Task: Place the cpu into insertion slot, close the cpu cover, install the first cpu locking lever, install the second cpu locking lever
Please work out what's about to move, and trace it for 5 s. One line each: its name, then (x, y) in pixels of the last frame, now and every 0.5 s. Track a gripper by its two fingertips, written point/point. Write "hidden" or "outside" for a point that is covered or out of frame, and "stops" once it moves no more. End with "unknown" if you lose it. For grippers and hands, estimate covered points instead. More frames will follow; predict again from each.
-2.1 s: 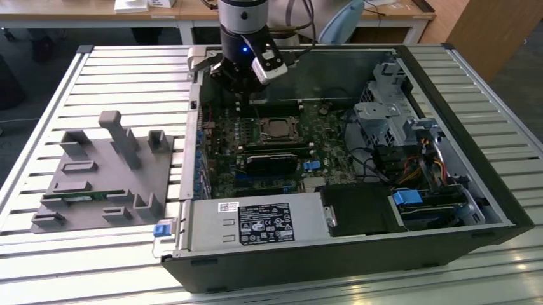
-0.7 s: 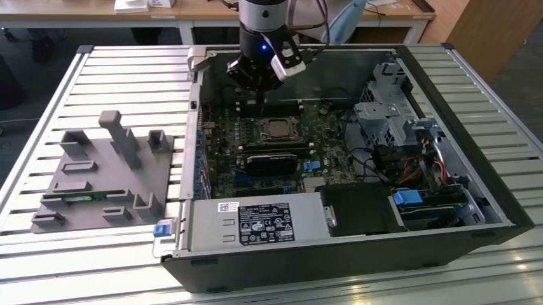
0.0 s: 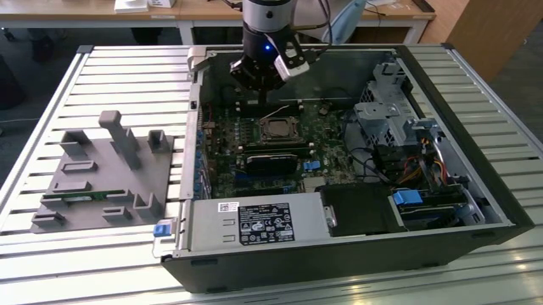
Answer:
gripper: (262, 107)/(262, 107) (262, 104)/(262, 104) (264, 105)/(264, 105) (265, 107)/(265, 107) (266, 109)/(266, 109) (268, 110)/(268, 110) (270, 111)/(270, 111) stops

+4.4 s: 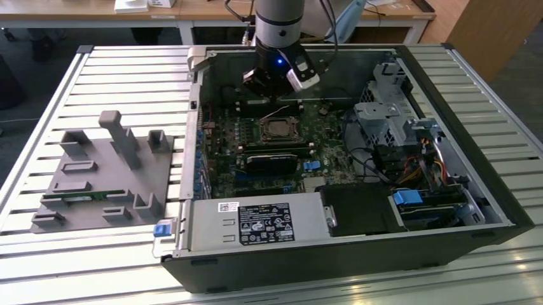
gripper: (272, 111)/(272, 111) (273, 112)/(272, 112) (274, 112)/(273, 112) (275, 112)/(275, 112) (277, 112)/(277, 112) (279, 112)/(278, 112) (280, 113)/(279, 113) (281, 114)/(280, 114) (281, 116)/(281, 116) stops

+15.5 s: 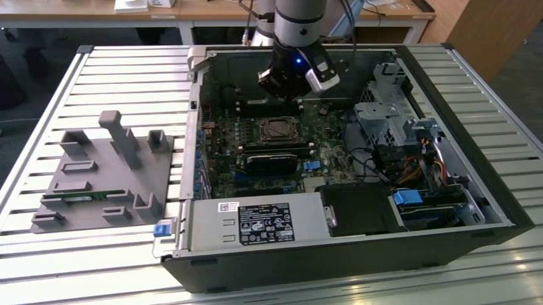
gripper: (286, 112)/(286, 112) (285, 110)/(285, 110) (287, 115)/(286, 116) (288, 121)/(287, 121) (287, 121)/(287, 121) (288, 126)/(287, 126) (288, 128)/(287, 128) (288, 131)/(287, 131) (287, 134)/(287, 134) (280, 136)/(280, 136) (277, 138)/(276, 138)

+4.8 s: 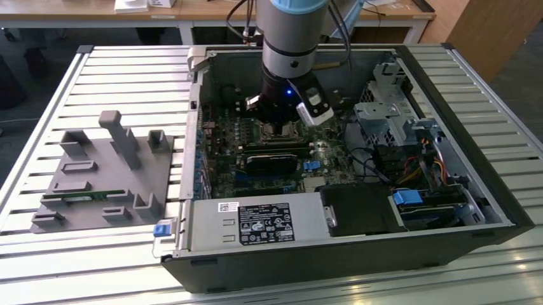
gripper: (277, 137)/(277, 137) (277, 139)/(277, 139) (276, 140)/(276, 140) (274, 141)/(273, 141) (272, 143)/(271, 143) (271, 143)/(271, 143) (271, 144)/(271, 144) (267, 144)/(267, 144) stops

